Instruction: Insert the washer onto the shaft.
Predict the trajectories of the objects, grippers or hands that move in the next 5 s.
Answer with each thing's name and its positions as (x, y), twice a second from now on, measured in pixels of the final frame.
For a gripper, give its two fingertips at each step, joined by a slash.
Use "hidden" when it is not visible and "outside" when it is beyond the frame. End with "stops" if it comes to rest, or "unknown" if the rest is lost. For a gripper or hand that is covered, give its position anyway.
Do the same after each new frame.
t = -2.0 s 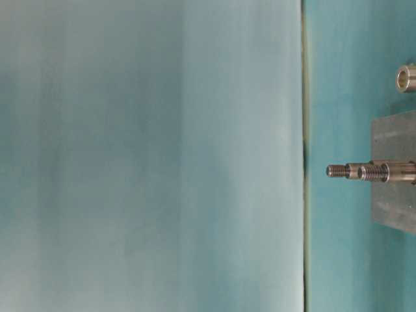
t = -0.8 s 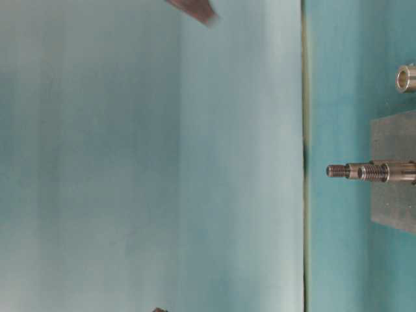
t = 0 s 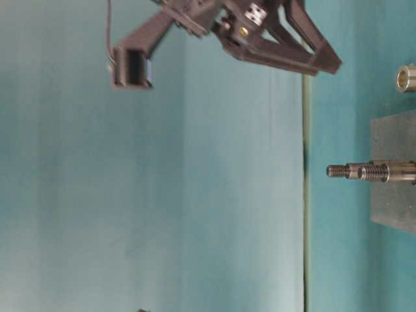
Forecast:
small metal washer: (407, 79) (407, 79) (407, 79) (404, 80) (395, 84) (386, 88) (362, 112) (328, 151) (321, 168) (336, 169) (348, 172)
robot's right gripper: (337, 65)/(314, 70) (390, 78)/(358, 83) (414, 81)/(378, 87) outside/(386, 88) outside/(396, 82) outside/(402, 81) (345, 119)/(333, 118) (322, 163)/(312, 160) (327, 171)/(317, 167) (340, 172)/(329, 169) (360, 177)/(334, 168)

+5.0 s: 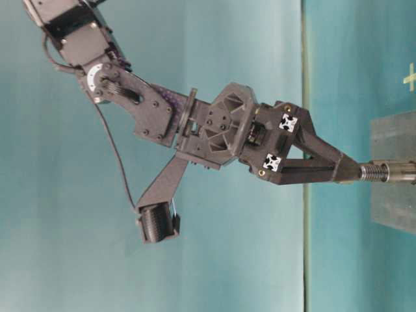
small metal washer: (348, 172) (366, 171) stops
large metal washer: hidden hidden hidden hidden hidden hidden hidden hidden (351, 126) (349, 148) (355, 167)
robot's right gripper: (360, 177)/(334, 168) (357, 173)/(336, 163) (356, 158)/(332, 154) (406, 49)/(375, 63) outside outside outside outside (391, 91)/(375, 95) (346, 167)/(333, 165) (364, 169)/(349, 169)

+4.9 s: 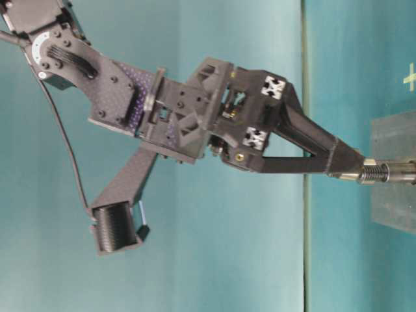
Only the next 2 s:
large metal washer: (352, 165) (366, 173) (378, 173) (393, 173) (406, 173)
robot's right gripper: (358, 170)/(344, 169) (371, 179)/(356, 178) (382, 172)/(365, 172) (397, 171)/(367, 171) (394, 179)/(365, 178)

